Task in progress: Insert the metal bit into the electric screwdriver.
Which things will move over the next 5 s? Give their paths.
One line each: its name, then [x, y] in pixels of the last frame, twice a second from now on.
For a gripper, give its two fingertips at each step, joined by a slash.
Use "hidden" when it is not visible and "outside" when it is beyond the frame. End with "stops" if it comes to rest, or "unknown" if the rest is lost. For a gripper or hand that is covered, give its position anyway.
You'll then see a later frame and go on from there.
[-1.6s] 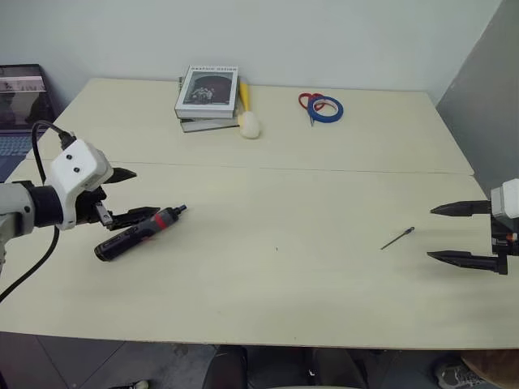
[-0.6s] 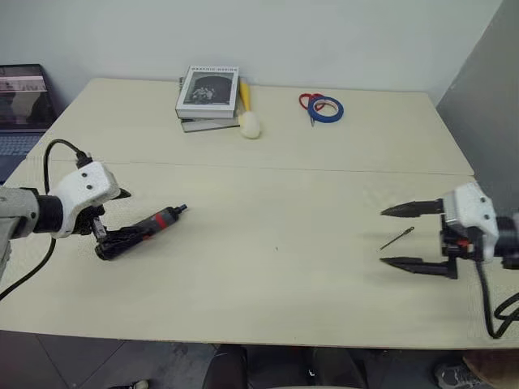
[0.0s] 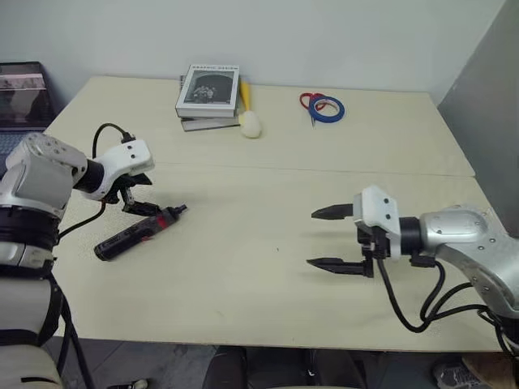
black electric screwdriver: [139, 233] [139, 233] [139, 233] [139, 233] [139, 233] [139, 233] [146, 229] [175, 213] [230, 190] [266, 177] [258, 184]
left gripper: [152, 184]/[162, 211] [159, 191]/[168, 217] [165, 197]/[174, 222] [166, 203]/[175, 227] [167, 207]/[176, 230] [169, 210]/[175, 230] [177, 209]/[181, 222] [203, 192]/[208, 205] [247, 163]/[255, 176] [271, 151]/[284, 160] [257, 160]/[271, 169]
right gripper: [311, 216]/[306, 261] [299, 221]/[292, 266] [288, 227]/[279, 272] [284, 232]/[276, 275] [286, 234]/[277, 278] [287, 236]/[278, 280] [288, 237]/[280, 282] [295, 237]/[287, 283] [314, 219]/[304, 264] [337, 187]/[321, 235] [338, 192]/[325, 241]

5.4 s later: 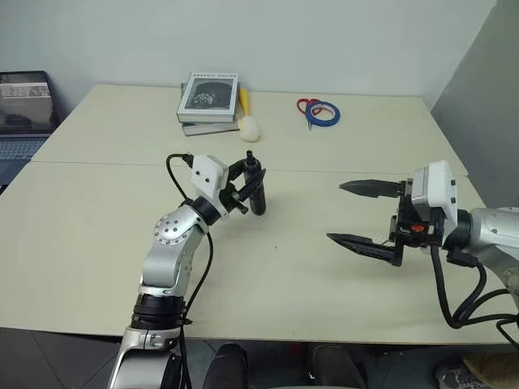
black electric screwdriver: [255, 183] [265, 188] [278, 195] [288, 200] [285, 200] [283, 200] [281, 199] [280, 195] [279, 191] [281, 191] [286, 196]
thin metal bit: [398, 238] [398, 238] [398, 238] [398, 238] [396, 238] [394, 238] [388, 230] [364, 193] [340, 156] [326, 139] [317, 135]
left gripper: [252, 160]/[266, 169] [265, 165]/[279, 175] [280, 171]/[293, 182] [291, 176]/[304, 188] [289, 176]/[302, 187] [287, 175]/[299, 187] [285, 174]/[297, 186] [283, 171]/[296, 182] [281, 167]/[294, 177] [282, 167]/[296, 178] [288, 172]/[302, 184]
right gripper: [339, 186]/[326, 234] [358, 196]/[354, 239] [378, 207]/[386, 245] [396, 217]/[414, 250] [395, 223]/[408, 245] [395, 229]/[402, 240] [389, 226]/[393, 230] [363, 194]/[364, 198] [338, 161]/[336, 165] [323, 145]/[320, 149] [315, 142]/[312, 146]

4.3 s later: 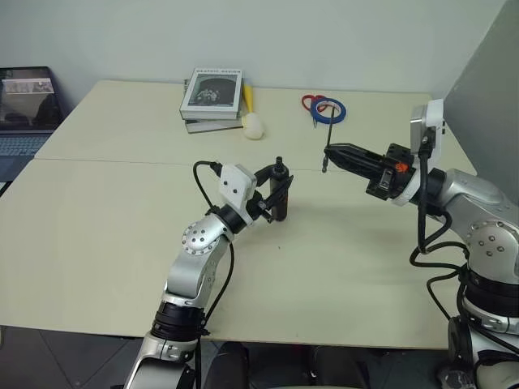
black electric screwdriver: [279, 190] [284, 194] [289, 199] [294, 203] stops
thin metal bit: [329, 140] [321, 136] [312, 133] [306, 130] [303, 135] [300, 141] [299, 140] [303, 142] [305, 142] stops
left gripper: [280, 165]/[294, 176] [286, 170]/[300, 182] [292, 175]/[306, 187] [297, 178]/[311, 192] stops
right gripper: [326, 147]/[324, 151] [318, 143]/[315, 147] [310, 140]/[307, 144] [303, 137]/[301, 141] [301, 141]/[299, 145] [299, 145]/[297, 149] [297, 145]/[295, 149] [300, 147]/[298, 151] [302, 146]/[299, 150] stops

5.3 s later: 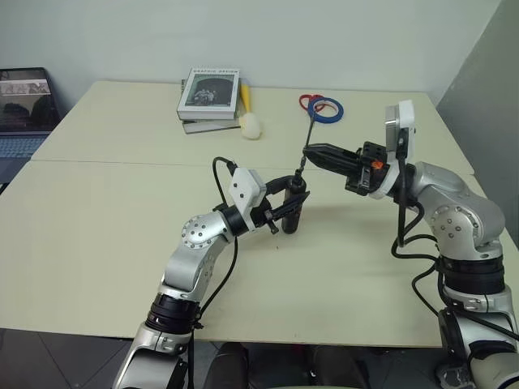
black electric screwdriver: [294, 203] [294, 203] [294, 203] [294, 203] [294, 203] [295, 203] [295, 203] [295, 203] [295, 203] [292, 195] [271, 165]
thin metal bit: [308, 143] [302, 140] [299, 138] [304, 141] [310, 144] [310, 146] [308, 147] [307, 148] [308, 148] [310, 141] [310, 126]
left gripper: [297, 177]/[311, 191] [297, 177]/[311, 191] [297, 177]/[311, 191] [297, 177]/[311, 191] [298, 177]/[311, 191] [299, 178]/[312, 192] [299, 178]/[312, 193] [300, 178]/[313, 193] [300, 178]/[313, 193] [298, 170]/[310, 185] [286, 147]/[292, 162]
right gripper: [305, 147]/[302, 151] [299, 145]/[297, 149] [296, 144]/[294, 149] [301, 146]/[299, 151] [306, 148]/[303, 153] [306, 152]/[304, 158] [305, 155]/[302, 161] [303, 157]/[300, 165] [303, 151]/[294, 180] [313, 150]/[301, 183] [343, 161]/[329, 199]

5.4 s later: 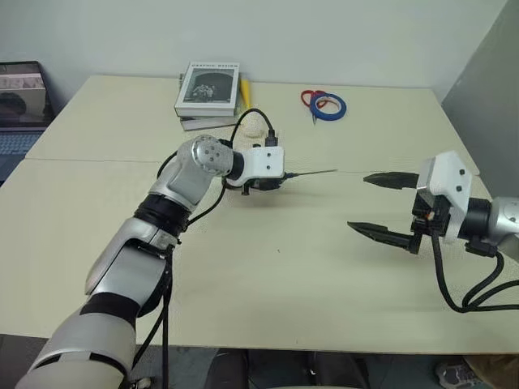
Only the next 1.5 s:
black electric screwdriver: [256, 180] [264, 195] [264, 193] [266, 191]
thin metal bit: [312, 173] [319, 208] stops
left gripper: [277, 176]/[277, 188] [288, 196]/[285, 209] [285, 182]/[285, 204] [186, 181]/[201, 212]
right gripper: [362, 179]/[347, 223] [370, 199]/[355, 241] [374, 199]/[361, 238] [384, 192]/[370, 233]

